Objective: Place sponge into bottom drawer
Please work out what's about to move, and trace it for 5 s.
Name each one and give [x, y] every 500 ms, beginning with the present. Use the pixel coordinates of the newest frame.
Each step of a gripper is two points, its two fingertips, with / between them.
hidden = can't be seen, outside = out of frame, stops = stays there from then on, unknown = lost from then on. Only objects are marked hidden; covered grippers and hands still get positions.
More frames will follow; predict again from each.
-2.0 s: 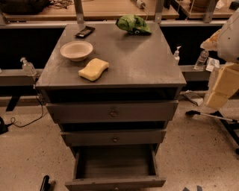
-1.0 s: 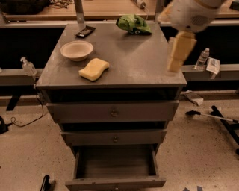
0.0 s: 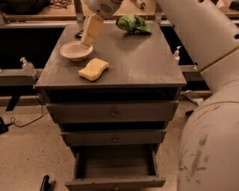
yellow sponge: [94, 69] [94, 69] [94, 69] [94, 69] [94, 69] [94, 69] [93, 69] [90, 69] [87, 69] [89, 76] [91, 83]
robot gripper with yellow fingers: [84, 47]/[84, 2] [87, 57]/[90, 13] [90, 67]/[96, 24] [91, 77]/[101, 36] [91, 86]/[104, 49] [91, 85]/[104, 53] [91, 80]/[100, 58] [89, 80]/[97, 59] [87, 80]/[94, 60] [89, 88]/[96, 66] [92, 96]/[98, 72]

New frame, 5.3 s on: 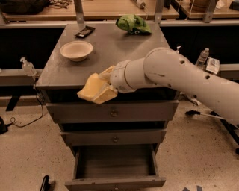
yellow sponge: [93, 88] [90, 101] [88, 107] [83, 109] [72, 113] [73, 120] [77, 132] [89, 163] [98, 182] [100, 182] [105, 179]
robot gripper with yellow fingers: [94, 101]/[100, 76] [92, 115]/[98, 90] [90, 121]/[97, 96] [85, 125]/[91, 98] [75, 130]/[79, 101] [77, 137]/[80, 107] [81, 148]/[84, 121] [93, 177]/[94, 151] [103, 190]/[102, 170] [105, 190]/[104, 171] [109, 190]/[109, 170]

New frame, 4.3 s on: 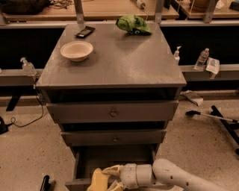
yellow sponge: [99, 183] [104, 180] [116, 173] [123, 164] [127, 160] [128, 158] [130, 156] [131, 158] [131, 158] [131, 158] [133, 155]
robot gripper with yellow fingers: [103, 190]/[103, 171] [107, 190]/[108, 170] [118, 184]/[120, 164] [125, 174]/[127, 156] [128, 169]/[131, 153] [129, 167]/[133, 152] [130, 165]/[134, 150] [131, 166]/[135, 152] [131, 166]/[135, 153] [132, 166]/[136, 152] [132, 164]/[138, 148]

